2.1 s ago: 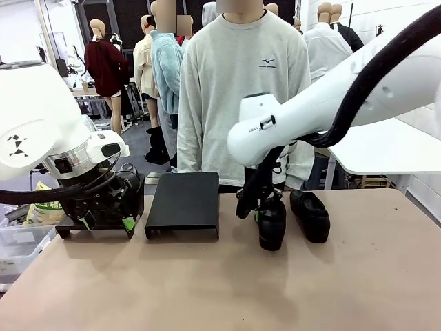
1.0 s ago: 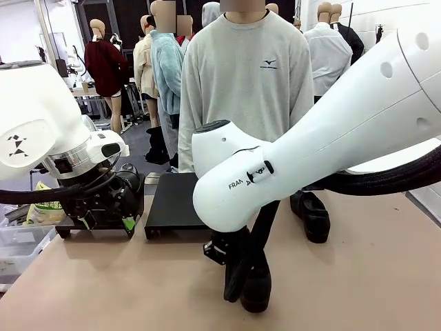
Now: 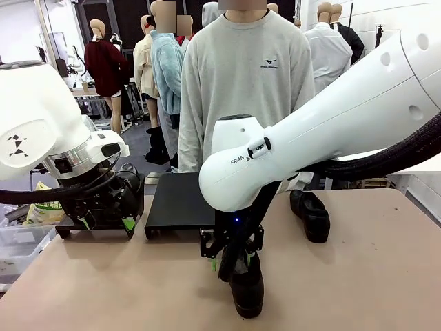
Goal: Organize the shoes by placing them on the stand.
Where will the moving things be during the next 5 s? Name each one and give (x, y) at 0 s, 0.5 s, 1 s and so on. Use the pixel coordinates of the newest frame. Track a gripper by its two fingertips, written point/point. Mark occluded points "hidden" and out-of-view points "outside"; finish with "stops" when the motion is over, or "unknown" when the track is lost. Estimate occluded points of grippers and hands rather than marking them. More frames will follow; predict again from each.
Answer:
robot's left gripper: (130, 226)/(94, 225) (130, 226)/(94, 225) (130, 226)/(94, 225) (137, 231)/(102, 228) (199, 269)/(156, 268) (216, 277)/(172, 280) (225, 264)/(183, 271) (244, 254)/(206, 264) (246, 277)/(209, 282) (246, 280)/(215, 284) (240, 287)/(226, 289)
robot's right gripper: (244, 266)/(215, 269) (246, 262)/(210, 264) (246, 252)/(210, 258) (289, 219)/(252, 228) (353, 225)/(314, 223) stops

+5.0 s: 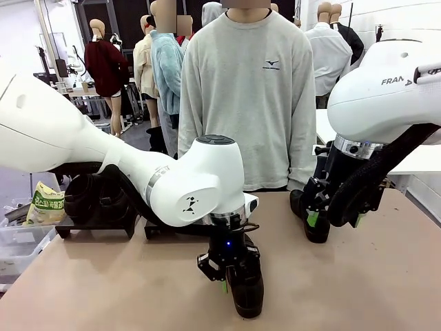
black loafer with white stuffing: (244, 274) (246, 275) (233, 256) (188, 208) (170, 187) (167, 184) (165, 181) (166, 187) (165, 191) (163, 193) (163, 194)
robot's left gripper: (240, 287)/(226, 289) (233, 290)/(231, 290) (231, 272)/(229, 272) (165, 214)/(164, 214) (158, 206)/(156, 206) (157, 205)/(155, 205) (152, 194)/(151, 195) (155, 200)/(154, 200) (152, 202)/(151, 202) (151, 204)/(149, 204) (155, 200)/(141, 202)

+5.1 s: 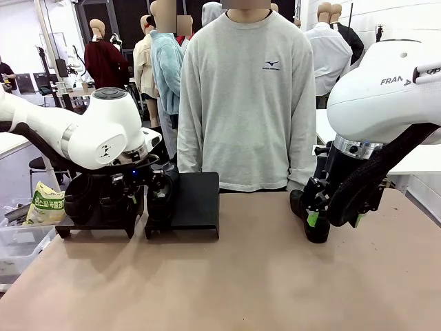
robot's left gripper: (156, 198)/(139, 201) (159, 190)/(130, 195) (159, 190)/(130, 195) (159, 190)/(130, 195) (166, 160)/(136, 166) (190, 211)/(158, 212) (198, 232)/(165, 227) stops
robot's right gripper: (351, 226)/(312, 224) (351, 226)/(312, 224) (351, 226)/(312, 224) (351, 226)/(312, 224) (351, 226)/(312, 224) (351, 226)/(312, 224) (351, 226)/(312, 224) (348, 222)/(309, 220) (331, 191)/(299, 188) (318, 202)/(290, 200) (313, 213)/(286, 214)

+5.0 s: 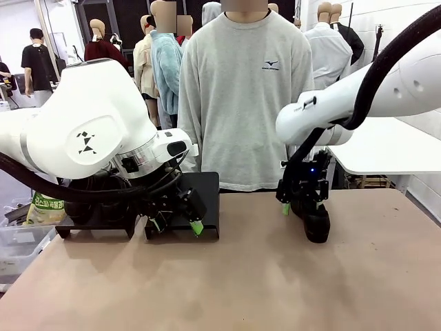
black leather loafer: (311, 215) (311, 215) (311, 215) (311, 215) (310, 215) (291, 220) (279, 245) (277, 262) (274, 270) (269, 281) (269, 281)
robot's right gripper: (313, 213)/(286, 214) (308, 216)/(282, 218) (305, 216)/(286, 218) (301, 217)/(296, 218) (300, 217)/(299, 217) (280, 205)/(279, 205) (269, 242)/(268, 242) (267, 256)/(266, 256) (263, 256)/(262, 256) (268, 254)/(250, 251) (277, 247)/(243, 241)

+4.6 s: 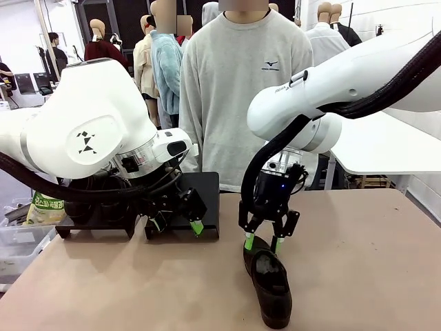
robot's left gripper: (198, 230)/(165, 226) (198, 230)/(165, 226) (198, 230)/(165, 226) (198, 230)/(165, 226) (198, 230)/(165, 226) (202, 234)/(168, 230) (250, 275)/(206, 278) (264, 283)/(221, 287) (265, 257)/(227, 266) (263, 254)/(225, 263) (263, 272)/(225, 279)
robot's right gripper: (271, 253)/(249, 250) (276, 247)/(242, 240) (275, 247)/(241, 240) (290, 239)/(256, 236) (359, 211)/(330, 212) (371, 214)/(344, 213) stops

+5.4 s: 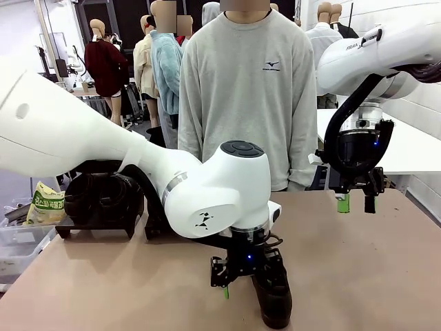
black leather loafer: (269, 281) (269, 281) (270, 282) (268, 264) (243, 218) (200, 182) (194, 178) (197, 182) (197, 183) (193, 186) (194, 188)
robot's left gripper: (267, 288)/(228, 293) (267, 294)/(241, 296) (266, 300)/(259, 301) (264, 297)/(263, 297) (234, 226)/(232, 227) (191, 201)/(189, 201) (186, 196)/(184, 196) (187, 199)/(185, 199) (185, 196)/(183, 196) (180, 199)/(179, 199) (184, 205)/(182, 205)

